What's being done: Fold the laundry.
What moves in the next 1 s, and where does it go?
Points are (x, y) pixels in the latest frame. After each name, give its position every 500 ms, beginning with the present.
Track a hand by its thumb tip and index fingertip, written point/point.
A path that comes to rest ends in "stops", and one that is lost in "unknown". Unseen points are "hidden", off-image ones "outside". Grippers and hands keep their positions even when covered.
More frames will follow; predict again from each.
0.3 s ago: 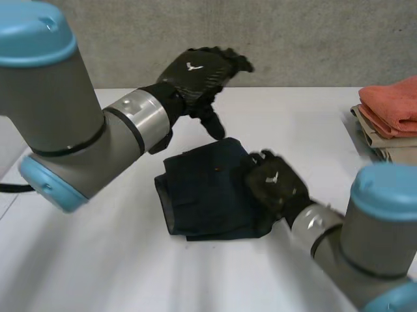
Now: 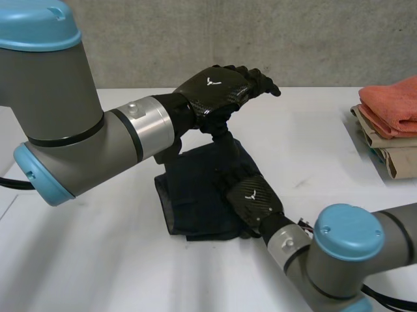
folded dark navy garment: (214, 191) (213, 138) (388, 54)
left black robot hand: (233, 155)/(278, 93) (224, 138)/(268, 70) (217, 107)/(259, 29)
right black robot hand: (223, 205)/(219, 175) (225, 133)/(224, 101) outside

